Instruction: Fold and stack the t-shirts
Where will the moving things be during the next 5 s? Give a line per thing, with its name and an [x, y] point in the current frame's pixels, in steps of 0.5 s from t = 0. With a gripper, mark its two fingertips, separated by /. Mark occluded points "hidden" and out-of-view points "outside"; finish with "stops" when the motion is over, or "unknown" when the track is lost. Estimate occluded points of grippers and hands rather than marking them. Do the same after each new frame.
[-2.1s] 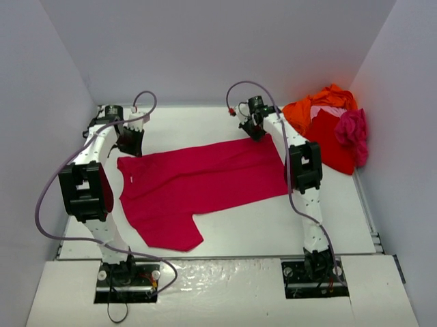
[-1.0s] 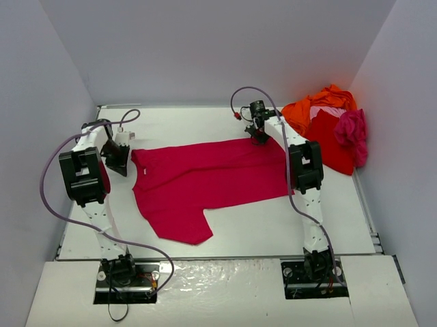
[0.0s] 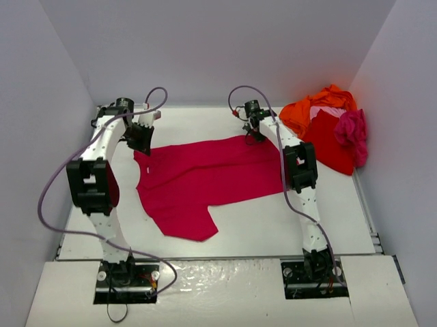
crimson t-shirt: [208, 180] [205, 179] [204, 171] [205, 168] stops
left gripper: [147, 155]/[150, 155] [150, 165]/[152, 165] [143, 155]/[146, 155] [134, 144]/[144, 147] [132, 167]/[143, 168] [132, 192]/[142, 192] [139, 211]/[149, 208] [155, 216]/[162, 211] [167, 217]/[172, 211] [170, 207]/[175, 202] [173, 198]/[177, 193]
right gripper: [259, 142]/[262, 141] [255, 143]/[258, 143] [250, 137]/[254, 137] [249, 136]/[260, 132] [255, 149]/[266, 145] [262, 163]/[272, 159] [268, 166]/[278, 162] [276, 164]/[285, 160] [281, 163]/[291, 158] [279, 164]/[289, 159] [277, 165]/[288, 160]

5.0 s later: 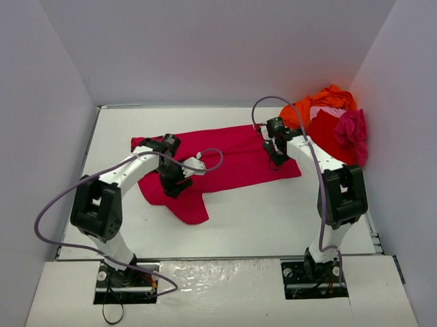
left gripper: [173, 197]/[178, 192] [170, 198]/[175, 191] [170, 215]/[173, 207] [170, 229]/[172, 219] [172, 225]/[175, 221] [169, 211]/[171, 209] [165, 198]/[167, 196] [167, 195]/[169, 192] [163, 213]/[164, 206] [171, 226]/[171, 218] [174, 232]/[174, 222]

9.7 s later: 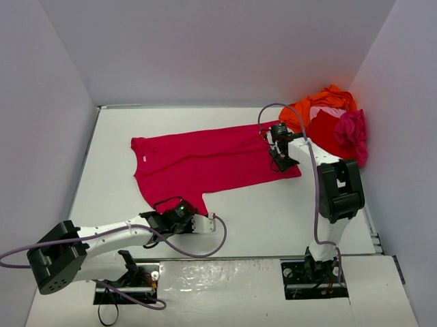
left gripper: [179, 228]/[179, 219] [180, 224]/[180, 218] [182, 220]/[182, 216] [179, 212]/[179, 209] [177, 204]/[177, 202] [190, 204]/[190, 201] [186, 188]/[185, 186] [174, 165]/[172, 163] [178, 183]/[170, 177] [182, 192]/[172, 185] [184, 186]/[175, 180]

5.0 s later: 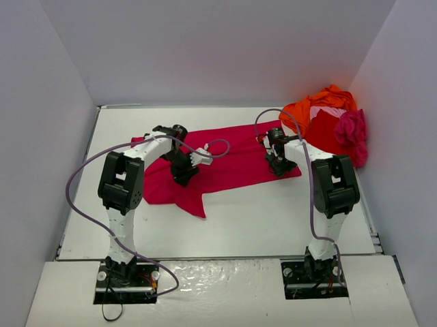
left gripper: [184, 186]/[175, 180] [188, 188]/[180, 181] [188, 190]/[184, 186] [186, 189]/[183, 187] [182, 184]/[179, 182] [178, 183]/[175, 181] [177, 183]/[175, 181] [176, 183]/[173, 181] [175, 182]/[173, 180] [174, 182]/[171, 180] [158, 178]/[156, 176]
right gripper: [279, 176]/[291, 170] [279, 176]/[291, 170] [279, 176]/[291, 170] [279, 176]/[291, 170] [285, 180]/[294, 171] [299, 187]/[304, 175] [300, 186]/[303, 174] [296, 185]/[299, 175] [295, 181]/[297, 173] [294, 178]/[296, 174] [289, 178]/[291, 176]

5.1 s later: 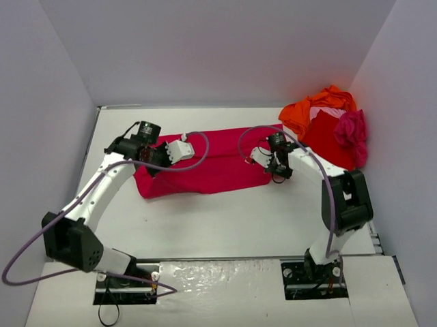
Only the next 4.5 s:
crimson t-shirt: [208, 162] [210, 168] [212, 172] [214, 169] [216, 165] [215, 163] [215, 162] [215, 161] [216, 158] [218, 157]
left gripper: [153, 176]/[150, 174] [143, 186]/[140, 184] [138, 188]/[135, 185] [146, 166]/[143, 164] [151, 148]/[149, 146] [156, 139]/[154, 138] [161, 131]/[159, 130] [166, 130]/[163, 129] [168, 124]/[165, 123] [168, 126]/[166, 124]
right gripper: [287, 178]/[290, 176] [293, 186]/[295, 183] [295, 187]/[297, 185] [292, 175]/[294, 173] [296, 165]/[298, 163] [292, 160]/[294, 158] [288, 155]/[290, 153] [285, 156]/[288, 154] stops

